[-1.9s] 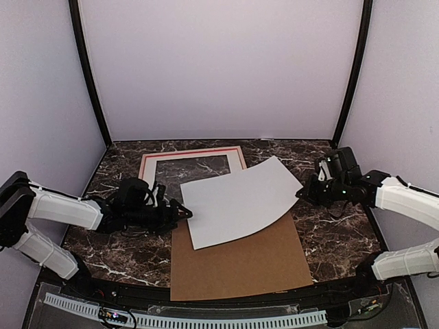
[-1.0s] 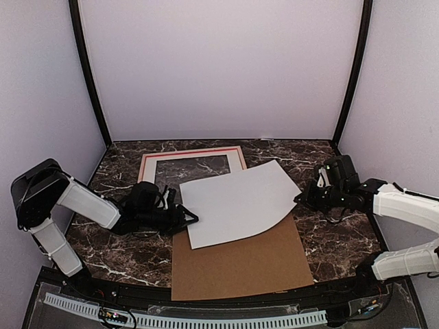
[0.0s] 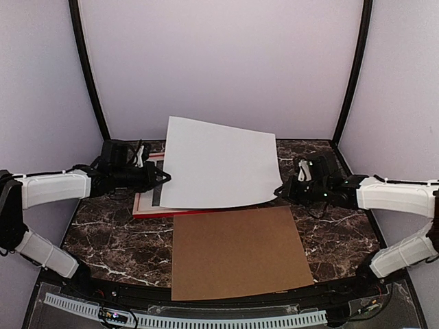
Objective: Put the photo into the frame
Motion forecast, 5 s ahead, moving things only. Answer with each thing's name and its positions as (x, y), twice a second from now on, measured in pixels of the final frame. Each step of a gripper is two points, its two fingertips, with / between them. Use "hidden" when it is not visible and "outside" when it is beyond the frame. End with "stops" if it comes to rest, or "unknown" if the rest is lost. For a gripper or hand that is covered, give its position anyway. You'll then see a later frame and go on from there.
white photo sheet: (219, 166) (193, 165) (188, 171) (189, 175) (191, 177) stops
robot's left gripper: (169, 178)/(169, 178) (142, 175)/(143, 175) (143, 184)/(143, 183) (144, 188)/(145, 187) (147, 189)/(148, 188) (148, 190)/(149, 190) (147, 191)/(148, 190) (146, 191)/(148, 190) (144, 192)/(149, 189) (139, 192)/(146, 189) (136, 185)/(144, 181)
robot's right gripper: (275, 192)/(276, 193) (242, 175)/(242, 175) (235, 181)/(236, 181) (235, 181)/(236, 181) (238, 189)/(238, 189) (240, 193)/(240, 194) (239, 194)/(239, 194) (237, 193)/(240, 195) (235, 192)/(242, 196) (236, 190)/(246, 194) (237, 189)/(248, 193)

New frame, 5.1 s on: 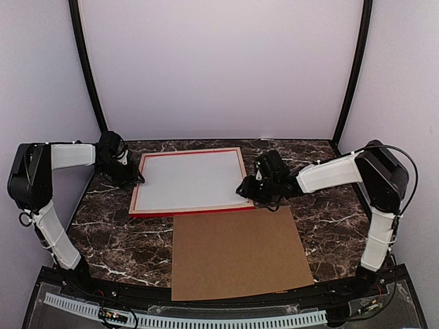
brown backing board: (237, 253) (237, 253) (237, 253) (237, 253) (237, 253) (237, 253) (237, 253) (235, 253) (238, 252) (241, 245) (242, 232)
robot's left gripper: (136, 185)/(144, 181) (134, 182)/(143, 178) (133, 182)/(143, 178) (131, 182)/(143, 177) (136, 180)/(150, 175) (150, 232)/(163, 228) (165, 246)/(179, 242) (171, 244)/(183, 240) (172, 242)/(181, 237) (178, 229)/(184, 225) (183, 203)/(186, 199)
robot's right gripper: (237, 191)/(248, 195) (231, 195)/(242, 198) (226, 197)/(237, 200) (225, 197)/(236, 199) (248, 176)/(266, 179) (289, 223)/(308, 226) (285, 234)/(301, 238) (285, 233)/(298, 238) (289, 234)/(300, 238) (292, 233)/(304, 236) (291, 233)/(303, 235)

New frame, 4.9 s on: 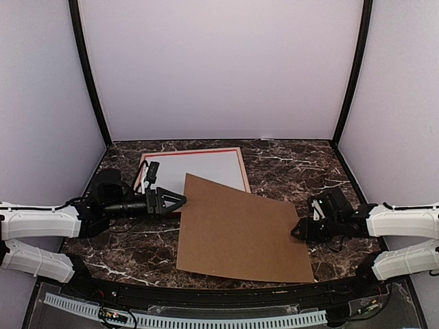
brown backing board: (242, 233) (238, 228) (230, 234) (229, 230) (226, 207) (214, 159) (208, 127) (220, 155) (229, 181) (232, 208) (230, 217)
robot's left gripper: (183, 204)/(186, 201) (186, 193)/(188, 187) (191, 215)/(195, 209) (189, 211)/(191, 210) (189, 183)/(190, 183) (176, 114)/(176, 114) (182, 124)/(183, 125) (206, 154)/(206, 155) (216, 184)/(216, 185) (220, 212)/(220, 214) (219, 224)/(219, 225)
robot's right gripper: (291, 233)/(303, 235) (289, 234)/(300, 236) (284, 239)/(294, 241) (283, 240)/(295, 241) (284, 205)/(300, 208) (298, 170)/(314, 177) (298, 173)/(314, 181) (303, 169)/(317, 180) (309, 163)/(322, 177) (301, 178)/(313, 191) (295, 198)/(306, 211)

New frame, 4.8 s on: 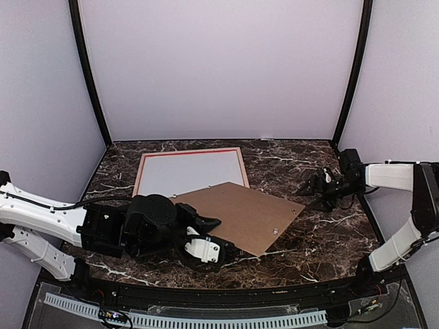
brown backing board: (230, 216) (229, 218) (226, 219) (224, 221) (227, 222) (236, 225) (247, 207) (250, 191) (249, 176) (244, 171) (242, 168)
robot's left gripper: (219, 221)/(219, 223) (220, 225)/(220, 227) (223, 229)/(222, 234) (224, 231)/(223, 237) (223, 233)/(221, 242) (216, 237)/(213, 254) (208, 226)/(206, 257) (188, 196)/(203, 229) (167, 198)/(183, 192) (186, 199)/(193, 182) (200, 193)/(203, 178)
robot's right gripper: (297, 193)/(309, 206) (291, 203)/(300, 217) (291, 204)/(296, 215) (287, 210)/(290, 220) (286, 212)/(287, 217) (288, 204)/(288, 205) (299, 181)/(299, 183) (302, 161)/(302, 162) (304, 152)/(303, 154) (299, 150)/(299, 151) (295, 153)/(295, 155)

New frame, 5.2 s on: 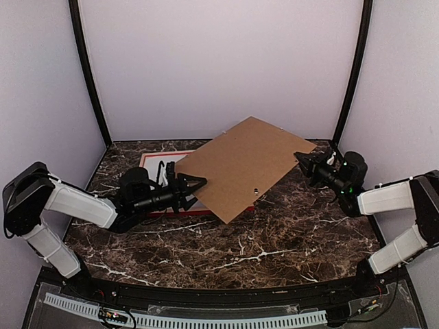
white photo sheet: (191, 180) (191, 180) (191, 180) (191, 180) (191, 180) (191, 180) (191, 180) (191, 180) (193, 181) (203, 189) (226, 200)
red-edged wooden picture frame: (191, 182) (191, 182) (191, 182) (191, 182) (191, 182) (191, 182) (191, 182) (191, 182) (193, 183) (203, 190) (226, 202)
brown backing board: (242, 167) (232, 163) (222, 160) (210, 157) (185, 155) (168, 143) (164, 131) (166, 126) (168, 131) (177, 139) (204, 158)
robot's left gripper: (204, 191)/(205, 181) (203, 181)/(203, 180) (177, 165)/(177, 165) (161, 156)/(161, 155) (145, 157)/(145, 156) (123, 145)/(123, 144) (121, 131)/(121, 130) (122, 132)/(123, 131) (124, 136)/(124, 135) (133, 142)/(133, 141) (154, 156)/(154, 155)
robot's right gripper: (295, 154)/(295, 155) (295, 153)/(294, 162) (298, 156)/(303, 172) (283, 167)/(293, 179) (271, 164)/(280, 174) (246, 174)/(258, 179) (244, 186)/(255, 187) (244, 187)/(253, 188) (246, 187)/(250, 188) (261, 196)/(265, 196) (292, 212)/(296, 212)

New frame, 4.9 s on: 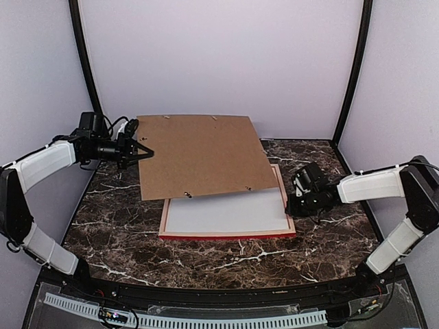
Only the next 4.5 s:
white photo sheet: (225, 200) (234, 202) (241, 204) stops
red-edged wooden picture frame: (225, 202) (234, 204) (241, 206) stops
brown backing board: (202, 156) (218, 175) (232, 191) (238, 192) (239, 195) (239, 196) (239, 197) (239, 198) (241, 201) (242, 203)
robot's left gripper: (152, 154)/(152, 154) (171, 171)/(171, 171) (185, 181)/(185, 180) (191, 184)/(191, 184) (193, 187)/(193, 186) (194, 190)/(194, 189) (195, 190)/(195, 189) (195, 192)/(195, 191) (195, 202)/(198, 196) (193, 203)/(201, 193)
robot's right gripper: (287, 210)/(291, 211) (302, 214)/(308, 215) (302, 203)/(313, 205) (304, 201)/(314, 203) (307, 199)/(319, 202) (307, 198)/(319, 201) (306, 199)/(318, 202) (302, 200)/(314, 203) (298, 201)/(310, 205) (298, 200)/(309, 204)

